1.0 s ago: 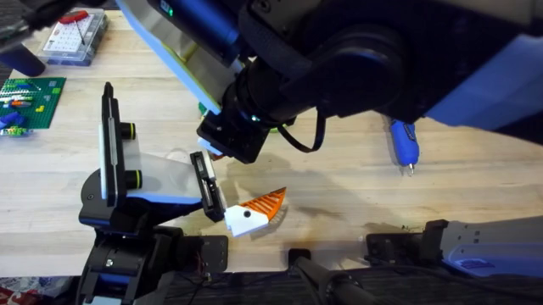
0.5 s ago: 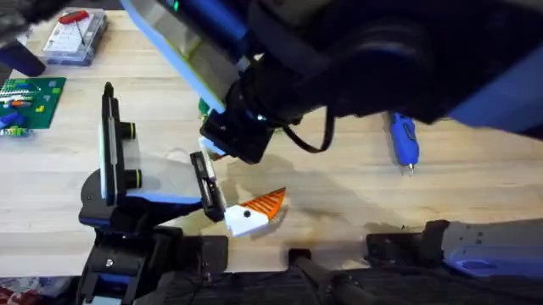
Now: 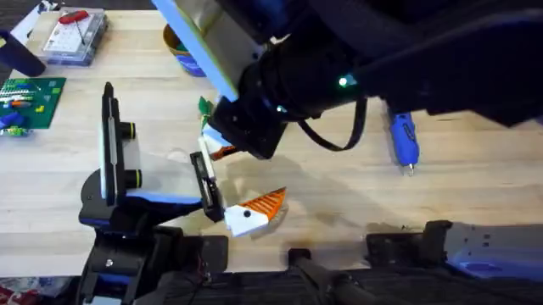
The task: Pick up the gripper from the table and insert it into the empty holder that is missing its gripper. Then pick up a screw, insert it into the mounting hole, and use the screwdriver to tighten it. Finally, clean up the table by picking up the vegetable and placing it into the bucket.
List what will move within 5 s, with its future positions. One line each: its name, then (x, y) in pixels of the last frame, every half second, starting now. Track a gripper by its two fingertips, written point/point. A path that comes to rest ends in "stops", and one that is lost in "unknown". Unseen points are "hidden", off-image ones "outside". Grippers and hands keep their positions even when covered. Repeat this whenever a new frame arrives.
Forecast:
right gripper: (221, 151)/(228, 136) (221, 151)/(228, 136) (221, 152)/(228, 136) (221, 152)/(228, 136) (221, 152)/(228, 137) (221, 153)/(229, 137) (222, 153)/(230, 138) (222, 155)/(233, 136) (220, 162)/(240, 126) (218, 164)/(243, 122) (218, 164)/(243, 122)

